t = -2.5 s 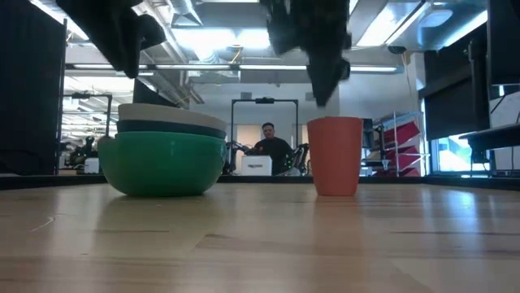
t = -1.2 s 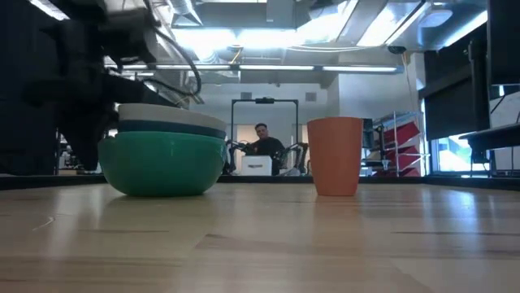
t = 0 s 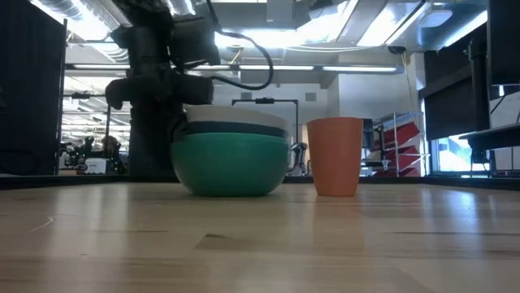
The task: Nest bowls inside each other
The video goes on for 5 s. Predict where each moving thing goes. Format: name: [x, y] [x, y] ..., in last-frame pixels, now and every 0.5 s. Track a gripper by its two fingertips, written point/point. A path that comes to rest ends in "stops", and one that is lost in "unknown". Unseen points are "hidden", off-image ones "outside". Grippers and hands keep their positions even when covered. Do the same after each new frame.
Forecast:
robot's left gripper: [162, 163]/[162, 163] [177, 39]/[177, 39] outside outside outside outside outside outside outside outside outside
robot's right gripper: outside outside outside outside outside [437, 38]/[437, 38] [424, 70]/[424, 70] [437, 71]/[437, 71] [417, 57]/[417, 57] [406, 40]/[406, 40] [395, 70]/[395, 71]

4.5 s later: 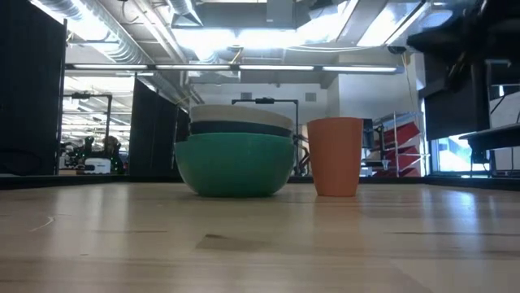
robot's left gripper: outside outside outside outside outside outside outside [125, 4]/[125, 4] [128, 43]/[128, 43] [129, 67]/[129, 67] [128, 69]/[128, 69]
robot's right gripper: [406, 40]/[406, 40] [395, 70]/[395, 71] [401, 35]/[401, 35] [399, 59]/[399, 59] [402, 74]/[402, 74] stops

